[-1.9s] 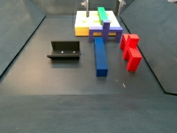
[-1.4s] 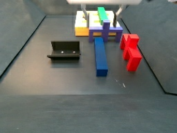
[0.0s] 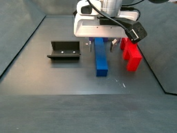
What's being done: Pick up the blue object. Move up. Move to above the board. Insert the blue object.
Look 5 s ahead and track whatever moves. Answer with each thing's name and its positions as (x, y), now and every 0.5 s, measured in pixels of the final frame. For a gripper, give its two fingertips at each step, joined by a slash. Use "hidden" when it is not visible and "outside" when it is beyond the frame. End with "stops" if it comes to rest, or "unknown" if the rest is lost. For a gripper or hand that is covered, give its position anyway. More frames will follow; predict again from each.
long blue block: (101, 57) (101, 57) (101, 57) (101, 57) (101, 57) (101, 57) (101, 57) (99, 57) (97, 57) (98, 57) (99, 56)
gripper: (90, 50)/(110, 51) (91, 52)/(110, 53) (90, 52)/(110, 53) (90, 52)/(109, 52) (88, 51)/(108, 52) (86, 50)/(105, 52) (86, 51)/(105, 52) (87, 51)/(106, 52) (90, 51)/(102, 52) (92, 50)/(101, 51) (93, 50)/(101, 51)

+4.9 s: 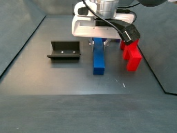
long blue block: (99, 56) (99, 58) (101, 42) (102, 32) hidden hidden hidden hidden (86, 2) (87, 7) (87, 11)
gripper: (93, 50)/(102, 51) (93, 52)/(102, 52) (93, 42)/(103, 43) (95, 4)/(107, 5) outside outside outside outside outside (83, 2)/(90, 3) (84, 9)/(90, 10)

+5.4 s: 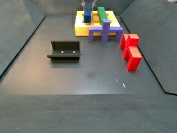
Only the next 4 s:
long blue block: (88, 13) (89, 14) (90, 15) (90, 15) (90, 16) stops
gripper: (84, 10)/(91, 10) (85, 11)/(92, 11) (86, 12)/(92, 12) (86, 12)/(92, 12) (86, 13)/(92, 13) (85, 13)/(92, 13) (86, 13)/(92, 13) (86, 13)/(93, 13) (86, 14)/(92, 14)

